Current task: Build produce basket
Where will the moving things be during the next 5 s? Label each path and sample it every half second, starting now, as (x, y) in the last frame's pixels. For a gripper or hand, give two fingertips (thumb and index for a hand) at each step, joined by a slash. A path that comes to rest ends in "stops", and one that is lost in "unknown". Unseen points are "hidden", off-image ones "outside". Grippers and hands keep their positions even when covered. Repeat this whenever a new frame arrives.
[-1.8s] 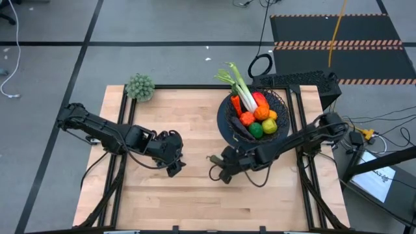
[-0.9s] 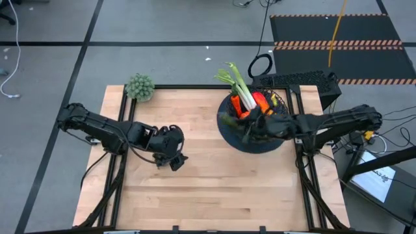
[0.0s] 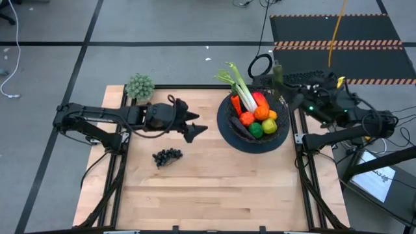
green cucumber: (278, 81) (284, 81) (280, 89) (276, 92) (270, 93) (265, 100) (262, 107) (271, 108) (274, 110) (275, 113) hidden
robot's left gripper: (200, 117)/(208, 128) (199, 113)/(209, 122) (200, 116)/(209, 126) (200, 116)/(208, 129) (199, 118)/(206, 130) (189, 124)/(195, 138) (187, 123)/(195, 135) (187, 118)/(196, 130) (186, 119)/(195, 130) (165, 129)/(175, 141) (151, 153)/(163, 163)
robot's right gripper: (275, 83)/(276, 82) (281, 81)/(281, 81) (275, 91)/(277, 87) (273, 93)/(276, 87) (268, 94)/(272, 90) (254, 101)/(257, 98) (260, 108)/(264, 106) (271, 109)/(275, 110) (273, 114)/(277, 117) (263, 106)/(269, 110) (251, 105)/(254, 107)

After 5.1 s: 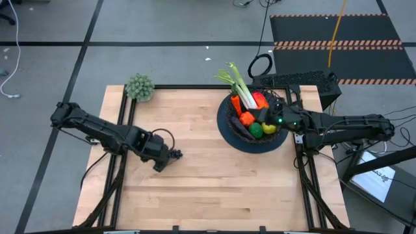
bunch of dark grapes: (167, 157) (167, 157) (167, 157) (167, 157) (169, 155) (171, 154) (176, 148) (180, 133) (178, 100) (170, 87) (176, 83)
robot's left gripper: (149, 156)/(161, 166) (149, 164)/(162, 171) (154, 166)/(162, 170) (157, 166)/(161, 169) (161, 164)/(162, 164) (162, 161)/(162, 161) (162, 156)/(162, 156) (174, 138)/(174, 138) (177, 99)/(177, 99) (171, 76)/(171, 76) (177, 73)/(177, 73)
robot's right gripper: (249, 108)/(253, 110) (246, 113)/(251, 113) (248, 112)/(253, 111) (248, 110)/(253, 110) (248, 113)/(251, 114) (242, 118)/(246, 119) (236, 120)/(239, 120) (240, 118)/(243, 115) (264, 103)/(267, 97) stops

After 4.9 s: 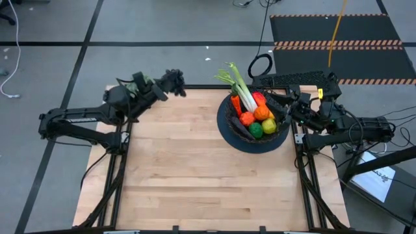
bunch of dark grapes: (175, 83) (179, 85) (182, 91) (185, 97) (205, 96) (229, 93) (241, 101) (251, 108) (251, 112) (248, 113) (247, 118)
robot's left gripper: (176, 72)/(176, 72) (180, 78)/(180, 78) (184, 83)/(184, 83) (188, 93)/(188, 93) (193, 97)/(193, 97) (228, 91)/(228, 91) (251, 96)/(251, 96) (257, 107)/(257, 107) (255, 110)/(255, 110) (254, 109)/(254, 110) (256, 106)/(259, 110)
robot's right gripper: (266, 103)/(270, 95) (265, 103)/(268, 97) (260, 104)/(262, 100) (263, 101)/(264, 100) (267, 100)/(268, 99) (267, 101)/(267, 101) (270, 101)/(270, 101) (276, 99)/(276, 99) (276, 100)/(276, 100) (276, 100)/(276, 100) (272, 99)/(272, 99)

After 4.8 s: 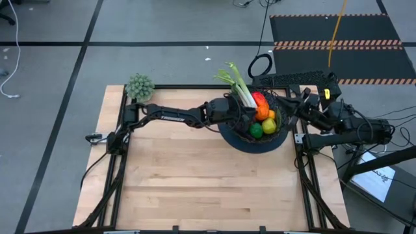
robot's left gripper: (256, 109)/(258, 111) (248, 96)/(251, 100) (201, 94)/(201, 94) (185, 115)/(185, 115) (176, 129)/(176, 129) (181, 133)/(181, 133) (180, 134)/(180, 134) (180, 133)/(180, 134) (177, 133)/(177, 133) (169, 134)/(169, 134) (167, 136)/(167, 136)
robot's right gripper: (276, 97)/(276, 97) (264, 102)/(264, 102) (261, 103)/(261, 103) (256, 113)/(256, 113) (253, 119)/(253, 119) (257, 128)/(257, 128) (261, 131)/(261, 131) (264, 132)/(264, 132) (261, 136)/(261, 136) stops

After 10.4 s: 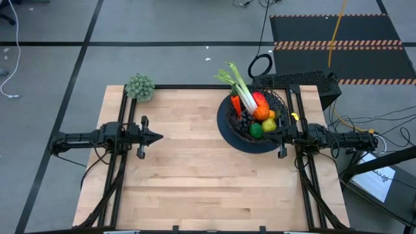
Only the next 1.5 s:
human hand: outside (410, 213)/(405, 205) (406, 202)/(397, 195) (407, 202)/(398, 196)

